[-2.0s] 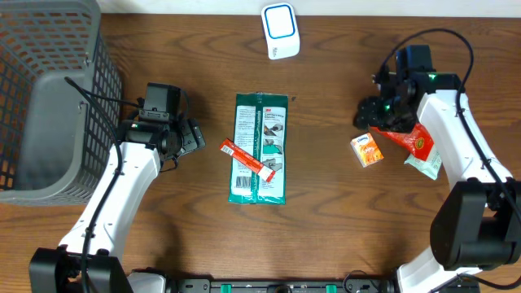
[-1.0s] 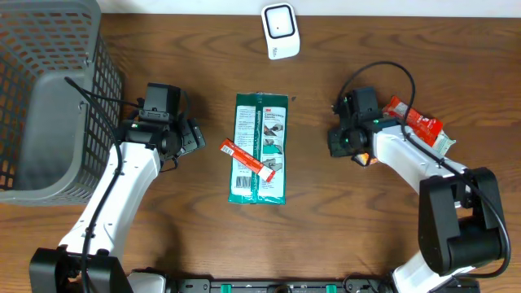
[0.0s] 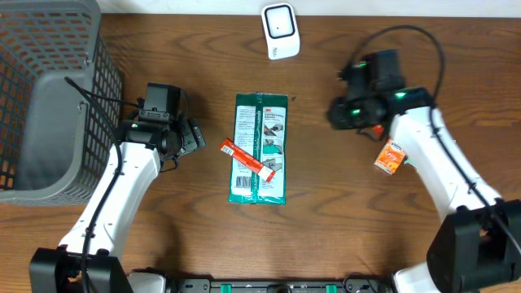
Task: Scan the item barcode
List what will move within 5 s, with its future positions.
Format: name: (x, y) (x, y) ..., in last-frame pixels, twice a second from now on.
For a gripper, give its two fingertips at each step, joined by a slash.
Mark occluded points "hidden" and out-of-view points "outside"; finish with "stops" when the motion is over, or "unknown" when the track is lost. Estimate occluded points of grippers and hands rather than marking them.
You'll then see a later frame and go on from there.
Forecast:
red stick sachet: (247, 160) (247, 160) (247, 160) (247, 160) (247, 160) (246, 161) (256, 144) (266, 134) (270, 128) (273, 122) (281, 123)
robot's right gripper: (326, 116)/(335, 115) (253, 153)/(264, 146) (248, 175)/(259, 166) (246, 165)/(259, 154) (251, 165)/(261, 156) (257, 167)/(257, 167) (264, 152)/(264, 152) (280, 144)/(280, 144) (284, 142)/(284, 142) (285, 136)/(285, 136) (291, 136)/(291, 136)

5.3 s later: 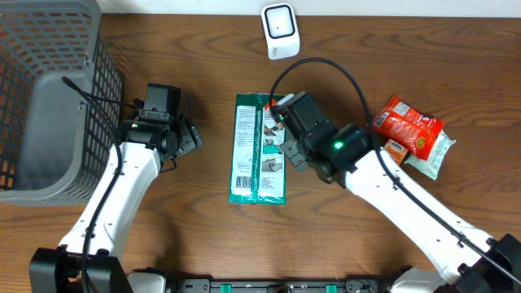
red stick sachet: (287, 126) (308, 98) (316, 71) (319, 46) (298, 93) (294, 103) (294, 103) (294, 103) (294, 105) (295, 106) (303, 98)
robot's right gripper: (300, 138)/(300, 138) (317, 112)/(317, 112) (337, 82)/(337, 82) (326, 52)/(326, 52) (320, 58)/(327, 54) (326, 86)/(338, 81) (306, 97)/(316, 87) (297, 113)/(309, 101) (304, 116)/(304, 115) (304, 118)/(304, 118) (316, 121)/(316, 121)

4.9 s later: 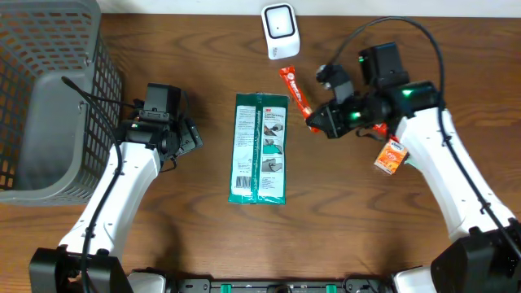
red stick sachet: (300, 99) (318, 93) (332, 103) (345, 112) (335, 128) (324, 144) (322, 147) (322, 147) (322, 147) (322, 147) hidden
robot's right gripper: (312, 121)/(312, 121) (326, 116)/(326, 116) (327, 119)/(327, 119) (347, 132)/(347, 132) (317, 157)/(328, 160) (290, 146)/(314, 156) (296, 142)/(305, 147) (314, 160)/(314, 160) (323, 169)/(323, 169) (312, 160)/(312, 160) (309, 162)/(309, 162)

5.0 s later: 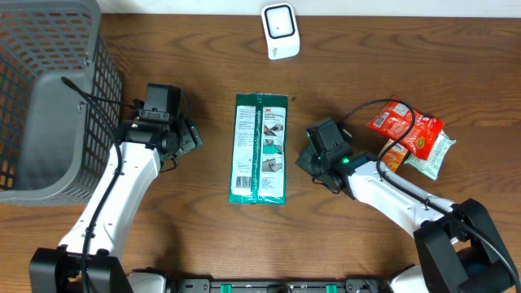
red stick sachet: hidden (317, 146) (317, 145) (317, 143) (317, 143) (319, 146) (321, 152) (323, 165) (317, 169) stops
robot's right gripper: (309, 162)/(309, 162) (318, 170)/(318, 170) (311, 170)/(311, 170) (303, 140)/(326, 153) (324, 105)/(349, 118) (315, 114)/(318, 116) (332, 137)/(332, 137) (341, 171)/(341, 171) (333, 179)/(334, 179) (316, 172)/(338, 170) (305, 172)/(341, 165)

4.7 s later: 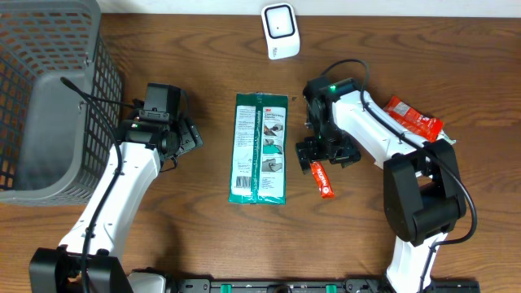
robot's right gripper: (306, 172)/(341, 167) (303, 170)/(339, 163) (307, 169)/(333, 162) (305, 165)/(334, 157) (304, 167)/(338, 158) (304, 160)/(331, 151) (303, 171)/(337, 159) (307, 168)/(330, 160) (314, 179)/(328, 173) (317, 178)/(328, 174) (322, 178)/(324, 178)

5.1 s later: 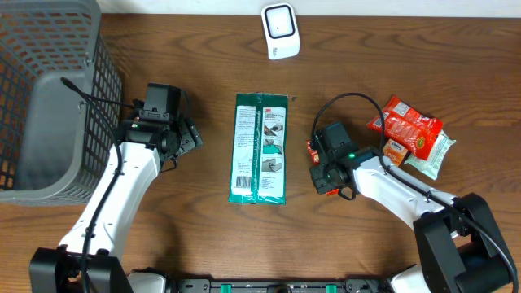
red stick sachet: (322, 168) (322, 168) (322, 168) (322, 168) (322, 168) (325, 135) (320, 82) (296, 44) (284, 30) (290, 37) (294, 52)
robot's right gripper: (322, 178)/(325, 177) (316, 180)/(328, 176) (305, 183)/(339, 172) (313, 180)/(333, 174) (322, 179)/(322, 179) (323, 163)/(323, 163) (325, 98)/(325, 98) (289, 46)/(289, 46) (282, 41)/(282, 41) (291, 48)/(291, 48) (294, 59)/(294, 59)

